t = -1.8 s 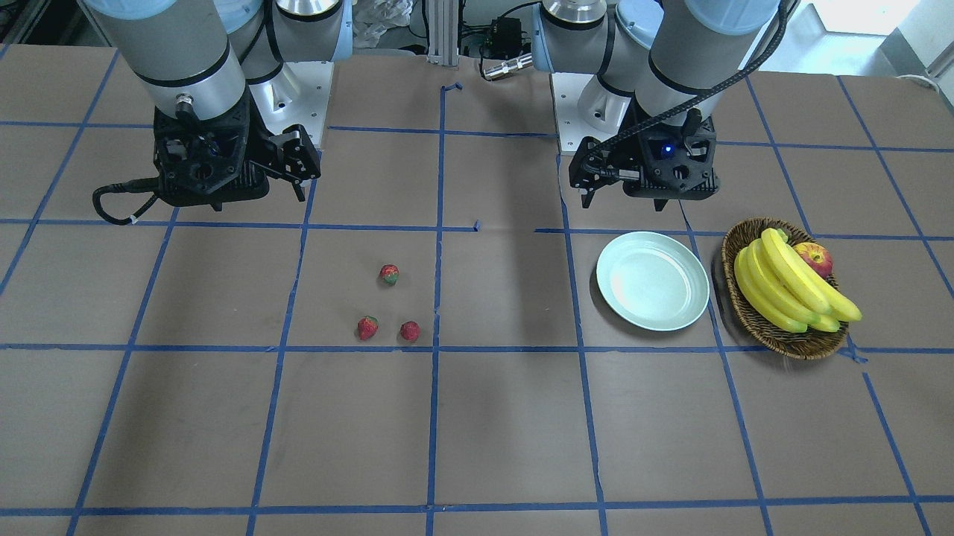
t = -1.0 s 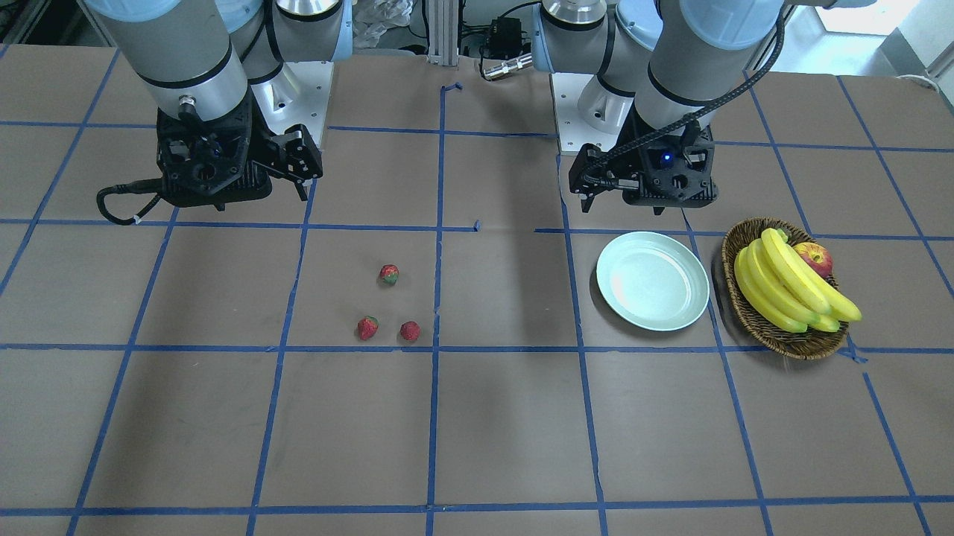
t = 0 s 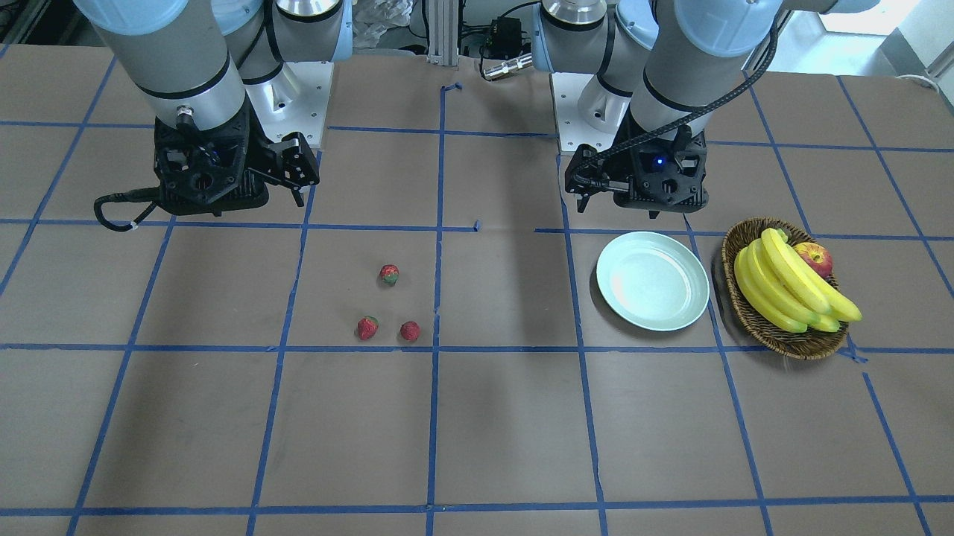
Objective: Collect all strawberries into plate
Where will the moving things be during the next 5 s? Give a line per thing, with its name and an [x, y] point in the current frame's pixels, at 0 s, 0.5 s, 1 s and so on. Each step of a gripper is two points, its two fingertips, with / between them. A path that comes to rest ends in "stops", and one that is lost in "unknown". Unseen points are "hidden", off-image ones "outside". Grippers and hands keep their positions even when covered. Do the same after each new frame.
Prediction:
robot's left gripper: [648, 213]/[583, 208] [658, 213]/[592, 205] [660, 216]/[595, 204] [661, 211]/[595, 202] [674, 210]/[608, 204] [643, 212]/[582, 202] [651, 216]/[589, 205] [658, 213]/[594, 197] [675, 203]/[608, 195] stops
robot's right gripper: [297, 201]/[221, 210] [298, 202]/[222, 211] [304, 208]/[230, 218] [308, 212]/[235, 222] [309, 212]/[237, 223] [309, 213]/[237, 223] [311, 225]/[239, 236] [313, 233]/[242, 244] [326, 255]/[258, 266] [349, 285]/[289, 291] [371, 303]/[315, 301]

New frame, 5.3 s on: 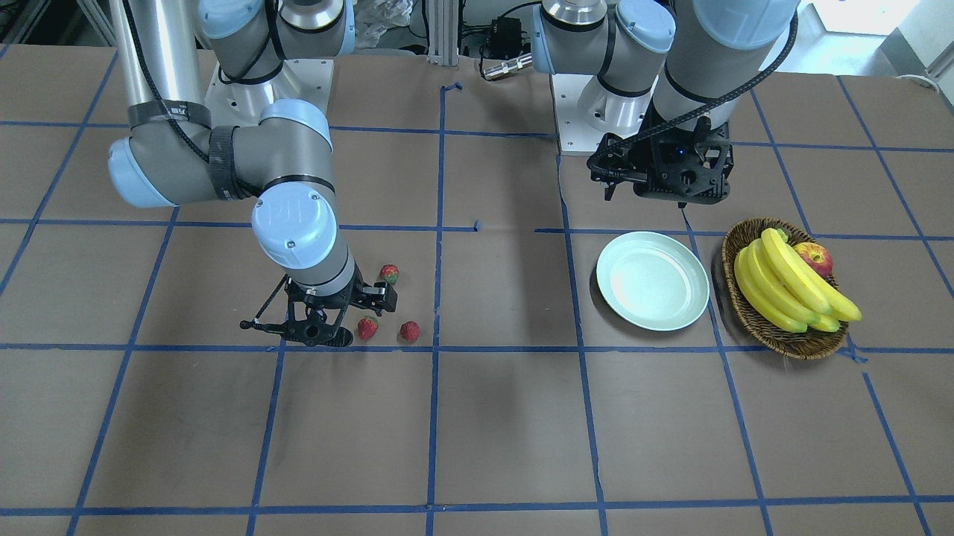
red strawberry: [367, 328] [367, 328] [367, 328] [367, 328] [369, 327] [386, 322] [408, 317] [454, 308] [470, 308] [480, 309] [481, 310]
robot's right gripper: [376, 309]/[321, 303] [383, 314]/[332, 306] [385, 324]/[336, 316] [380, 328]/[340, 321] [370, 327]/[352, 324] [365, 334]/[345, 330] [416, 314]/[395, 313] [465, 308]/[446, 309] [483, 302]/[465, 304] [480, 299]/[462, 301] [489, 297]/[457, 301]

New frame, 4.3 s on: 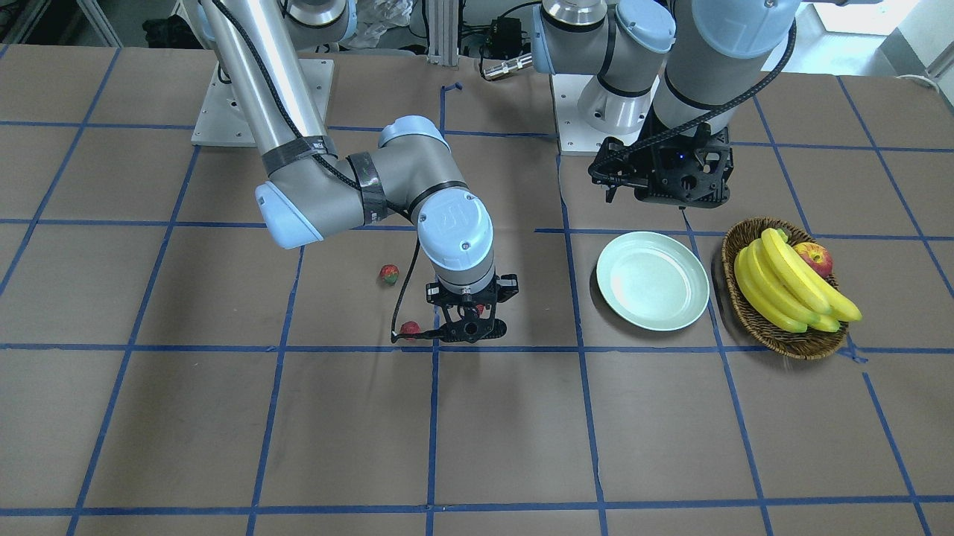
robot's right gripper: [482, 300]/[464, 302] [485, 298]/[458, 302] [494, 289]/[443, 296] [435, 293]/[378, 304] [420, 298]/[366, 311] [423, 312]/[370, 325] [424, 321]/[374, 334] [425, 323]/[383, 334] [413, 327]/[396, 331] [413, 329]/[395, 334] [424, 315]/[406, 319]

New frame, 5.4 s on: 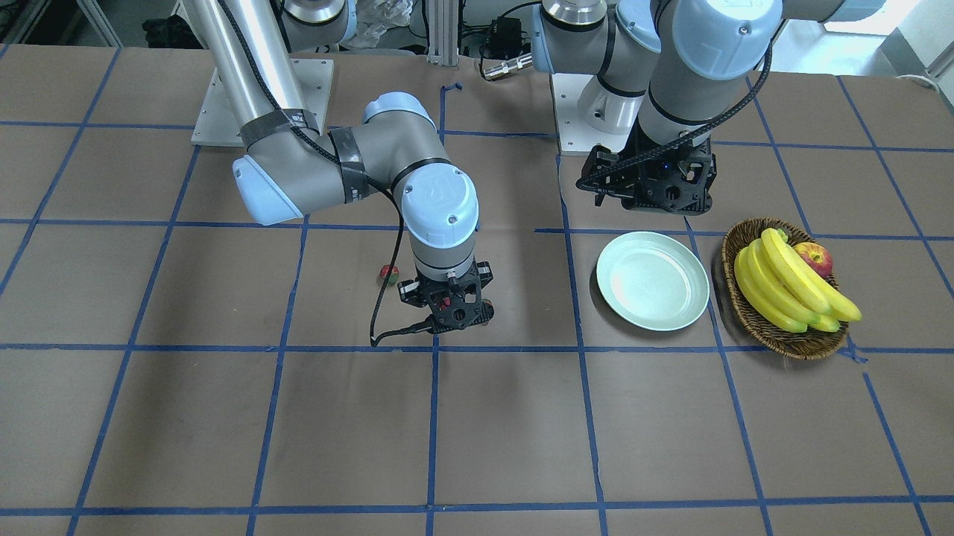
robot's right gripper: [452, 297]/[434, 302] [467, 293]/[451, 299] [466, 295]/[450, 300] [473, 291]/[443, 302] [469, 269]/[419, 285] [425, 252]/[374, 268] [399, 244]/[350, 261] [407, 259]/[359, 277] [408, 258]/[362, 275] [404, 258]/[363, 274] [392, 265]/[376, 271]

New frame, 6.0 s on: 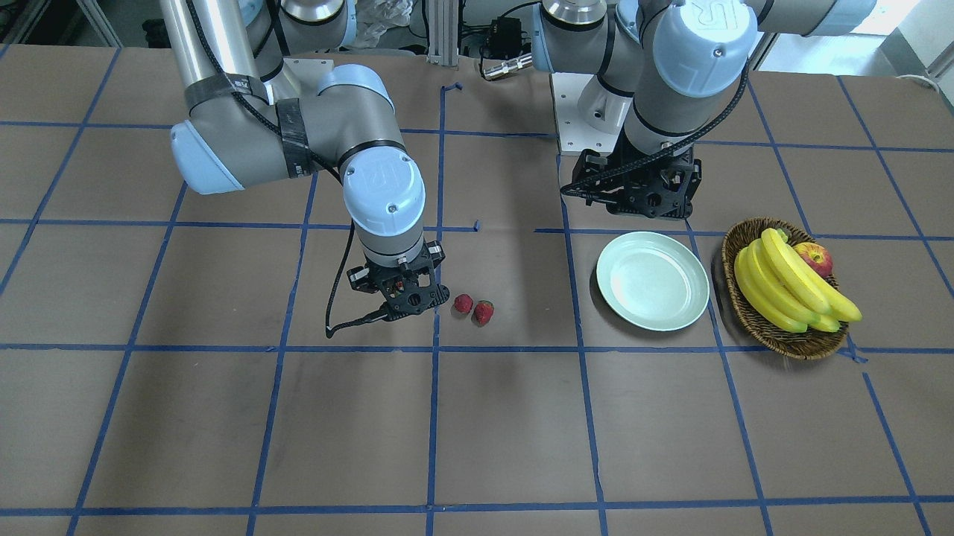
strawberry with green top: hidden [447, 265] [466, 266] [496, 268] [498, 274] [499, 281] stops
robot's left gripper: [653, 206]/[591, 201] [656, 206]/[594, 200] [688, 204]/[624, 202] [708, 203]/[643, 203] [707, 203]/[642, 203] [706, 202]/[641, 202] [701, 202]/[637, 202] [677, 206]/[614, 205] [628, 218]/[567, 220] [586, 241]/[529, 246] [561, 257]/[508, 262]
robot's right gripper: [406, 279]/[388, 285] [438, 272]/[420, 278] [471, 254]/[454, 260] [494, 259]/[478, 265] [506, 261]/[491, 267] [519, 253]/[481, 270] [506, 239]/[458, 258] [422, 233]/[364, 247] [335, 210]/[268, 219] [309, 205]/[238, 213] [298, 208]/[225, 215]

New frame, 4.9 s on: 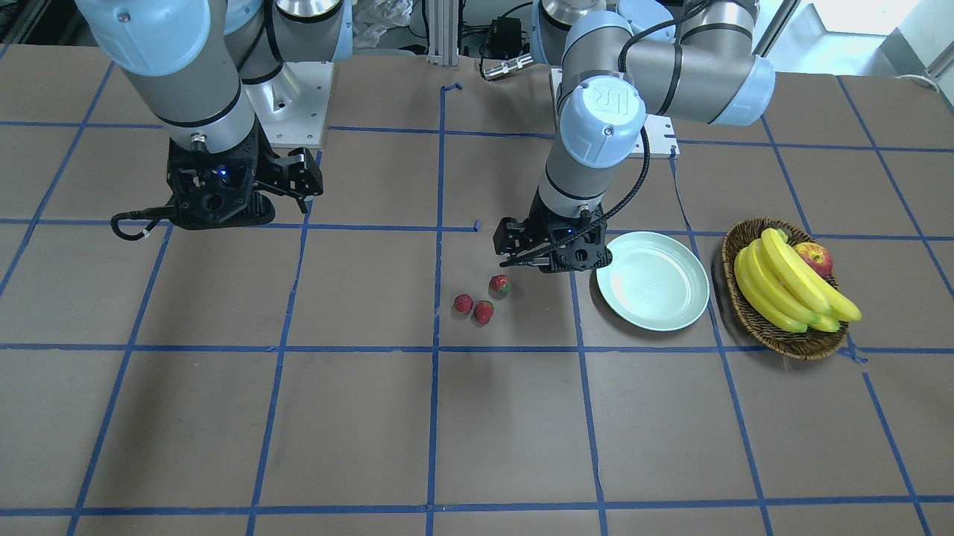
robot's left gripper: [566, 254]/[512, 260] [551, 261]/[498, 267] [546, 265]/[496, 271] [538, 267]/[496, 274] [526, 277]/[485, 283] [521, 280]/[488, 285] [513, 283]/[496, 286] [555, 284]/[536, 284] [645, 291]/[625, 290] [674, 284]/[655, 283] [685, 289]/[647, 286]

